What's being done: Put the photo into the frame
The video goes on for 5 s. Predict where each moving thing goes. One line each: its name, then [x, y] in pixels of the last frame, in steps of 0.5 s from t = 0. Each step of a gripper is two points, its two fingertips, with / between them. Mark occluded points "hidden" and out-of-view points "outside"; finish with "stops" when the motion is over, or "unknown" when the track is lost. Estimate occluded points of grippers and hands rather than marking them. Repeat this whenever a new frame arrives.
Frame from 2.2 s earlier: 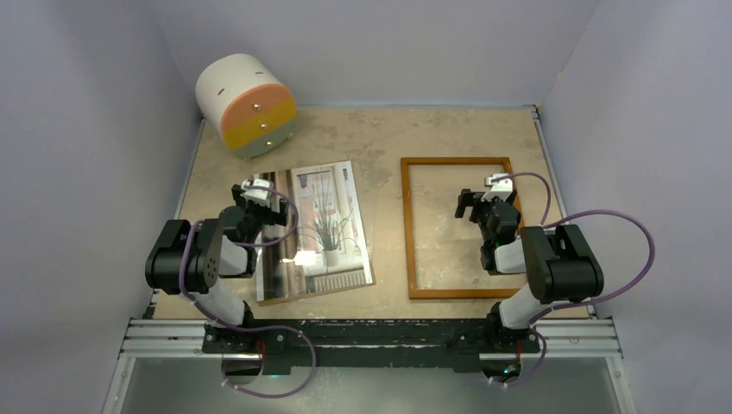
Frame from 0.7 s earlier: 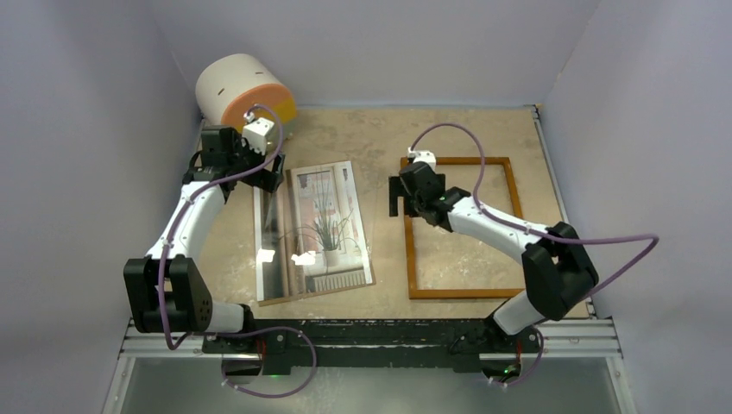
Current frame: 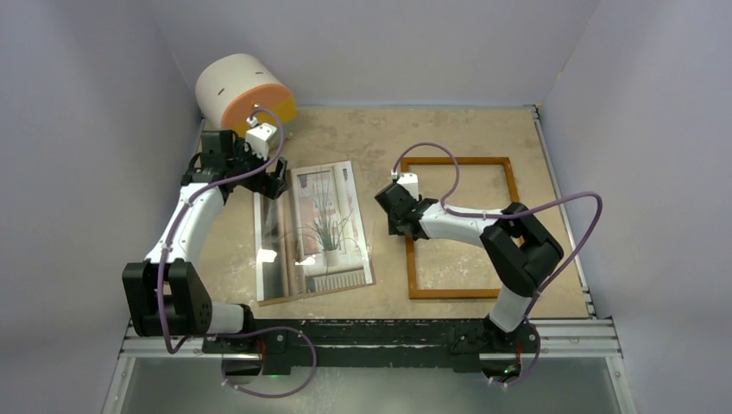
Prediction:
wooden picture frame: [462, 226] [453, 223] [406, 197] [377, 192] [366, 191] [377, 189] [389, 187] [403, 184] [423, 185] [422, 199] [399, 216]
plant photo: [311, 231] [311, 231] [311, 231] [311, 231] [311, 231] [311, 231] [311, 231] [311, 231] [311, 231] [297, 228] [274, 223]
clear plastic sheet: [312, 231] [312, 231] [312, 231] [312, 231] [312, 231] [312, 231] [312, 231] [312, 231] [312, 231] [299, 228] [276, 224]
brown backing board: [313, 232] [313, 232] [313, 232] [313, 232] [313, 232] [313, 232] [313, 232] [313, 232] [313, 232] [302, 230] [282, 226]
robot's left gripper: [260, 171]/[288, 186] [265, 177]/[292, 190] [272, 179]/[298, 191] [281, 156]/[309, 169] [299, 145]/[326, 158] [332, 126]/[360, 141] [347, 125]/[375, 142] [369, 114]/[396, 133] [352, 152]/[377, 172] [341, 170]/[364, 192] [335, 167]/[359, 190]
robot's right gripper: [399, 226]/[413, 224] [395, 221]/[400, 221] [359, 179]/[365, 180] [334, 173]/[339, 175] [347, 164]/[350, 167] [358, 159]/[370, 171] [379, 150]/[398, 155] [396, 156]/[410, 156] [433, 157]/[440, 157] [451, 172]/[460, 172] [453, 212]/[459, 211]

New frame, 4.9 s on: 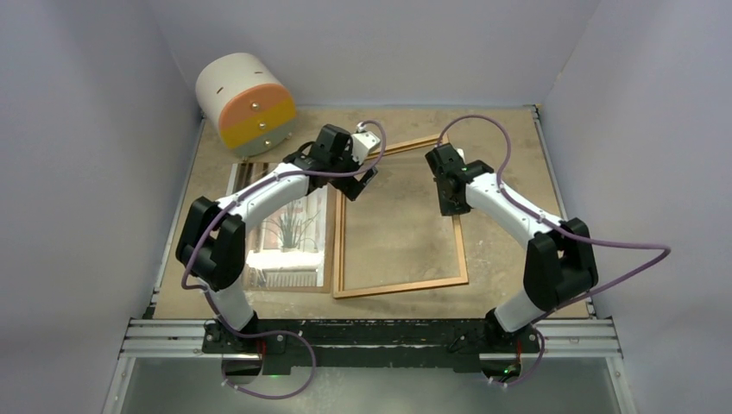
wooden picture frame: [400, 216] [395, 211] [400, 210] [407, 211] [413, 211] [421, 210] stops
robot's left gripper: [337, 167]/[361, 189] [312, 178]/[335, 200] [302, 185]/[325, 207] [315, 190]/[336, 213] [330, 190]/[349, 215] [333, 181]/[351, 207] [212, 161]/[241, 176] [200, 202]/[224, 210] [213, 195]/[236, 205] [218, 190]/[241, 201] [221, 189]/[242, 201]
robot's right gripper: [452, 212]/[459, 212] [453, 218]/[460, 217] [456, 215]/[465, 213] [451, 215]/[478, 212] [438, 205]/[468, 209] [440, 214]/[466, 221] [337, 172]/[362, 172] [321, 189]/[342, 189] [320, 191]/[339, 191] [317, 195]/[335, 195] [298, 203]/[317, 200]

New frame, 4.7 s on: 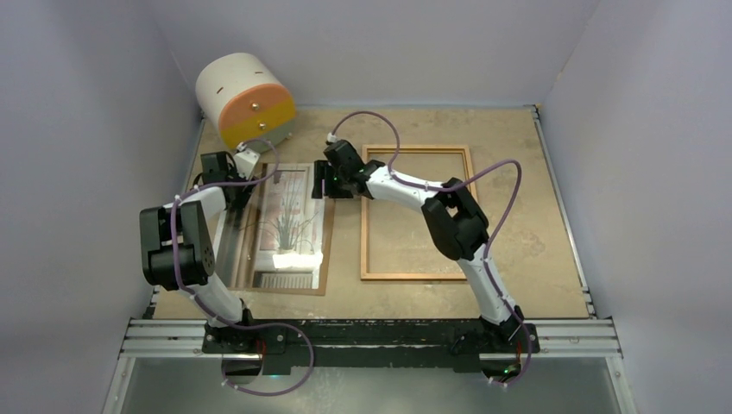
plant photo: [270, 224] [270, 224] [270, 224] [270, 224] [270, 224] [270, 224] [277, 227] [285, 231] stops
brown backing board: [278, 228] [278, 228] [278, 228] [278, 228] [278, 228] [278, 228] [285, 230] [293, 233] stops
robot's left gripper: [220, 190]/[242, 201] [221, 189]/[242, 201] [208, 198]/[232, 209] [196, 197]/[221, 205] [203, 195]/[226, 204] [208, 194]/[227, 204] [212, 195]/[229, 204] [201, 208]/[219, 215] [224, 224]/[240, 234] [223, 221]/[238, 230] [224, 220]/[237, 228]
robot's right gripper: [313, 197]/[331, 196] [303, 207]/[323, 204] [311, 201]/[334, 198] [322, 193]/[348, 191] [317, 186]/[341, 183] [308, 189]/[330, 183] [312, 201]/[336, 197] [319, 247]/[343, 245] [332, 289]/[353, 285] [321, 306]/[342, 303] [312, 299]/[330, 302]

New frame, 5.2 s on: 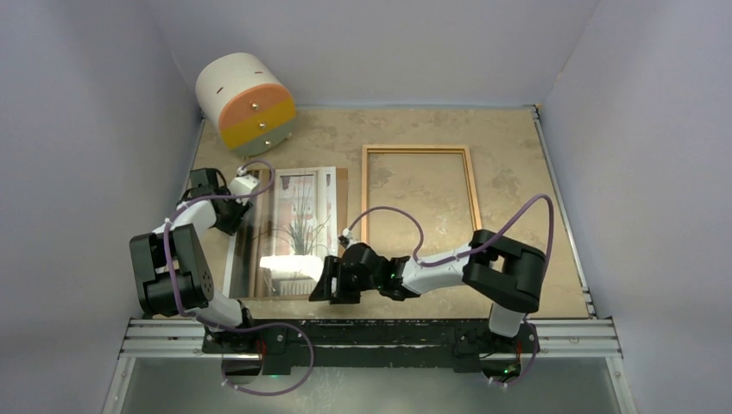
clear plastic sheet: [284, 231] [282, 230] [282, 230] [282, 230] [284, 229] [287, 228] [289, 221] [323, 201] [405, 184] [426, 175] [425, 176]
robot's left gripper: [225, 220]/[236, 228] [224, 220]/[234, 227] [225, 220]/[235, 227] [228, 222]/[235, 228] [230, 222]/[236, 228] [231, 224]/[242, 232] [216, 189]/[241, 206] [255, 186]/[277, 207] [321, 184]/[338, 209] [336, 184]/[352, 210] [338, 185]/[355, 210]
robot's right gripper: [311, 297]/[328, 299] [297, 284]/[312, 286] [310, 286]/[326, 289] [312, 277]/[326, 281] [307, 260]/[321, 266] [306, 248]/[311, 250] [315, 218]/[315, 218] [354, 191]/[354, 191] [440, 178]/[440, 178] [446, 184]/[446, 184] [445, 185]/[445, 185]

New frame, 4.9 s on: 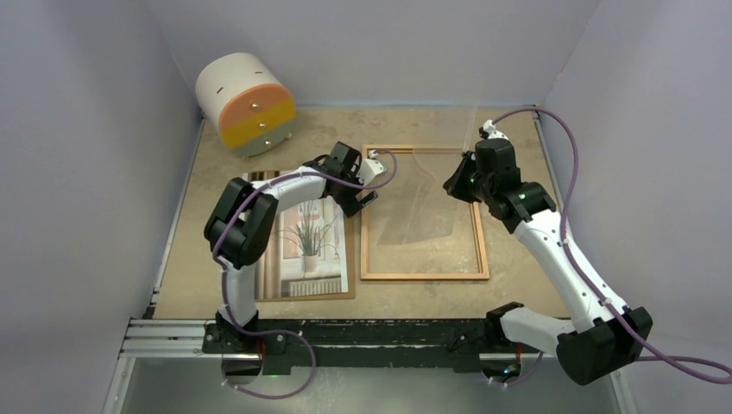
wooden picture frame: [421, 210] [421, 210] [416, 213] [416, 213] [410, 214] [406, 215] stops
plant photo: [292, 232] [281, 233] [270, 234] stops
clear plastic sheet: [426, 175] [419, 182] [415, 187] [416, 190] [410, 192] [401, 188] [391, 186] [387, 206] [385, 214] stops
brown backing board: [300, 233] [289, 233] [278, 236] stops
robot's left gripper: [339, 186]/[356, 210] [324, 180]/[342, 205] [339, 169]/[360, 191] [350, 185]/[367, 201] [341, 197]/[355, 210] [314, 148]/[339, 166] [281, 148]/[310, 163] [284, 178]/[309, 195] [302, 190]/[323, 211] stops
robot's right gripper: [446, 184]/[446, 184] [441, 190]/[441, 190] [440, 196]/[440, 196] [442, 201]/[442, 201] [427, 218]/[427, 218] [420, 189]/[420, 189] [405, 177]/[405, 177] [407, 222]/[407, 222] [404, 221]/[423, 232] [414, 216]/[442, 223] [415, 211]/[439, 221]

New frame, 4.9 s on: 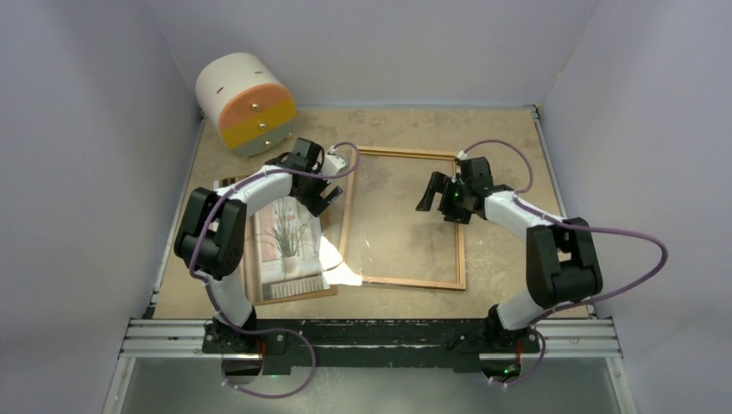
robot's right gripper: [417, 208]/[443, 218] [410, 220]/[432, 230] [408, 220]/[427, 232] [407, 215]/[420, 231] [411, 211]/[427, 225] [414, 218]/[433, 230] [410, 232]/[430, 244] [403, 233]/[418, 248] [403, 225]/[412, 239] [408, 216]/[412, 219] [406, 219]/[408, 220]

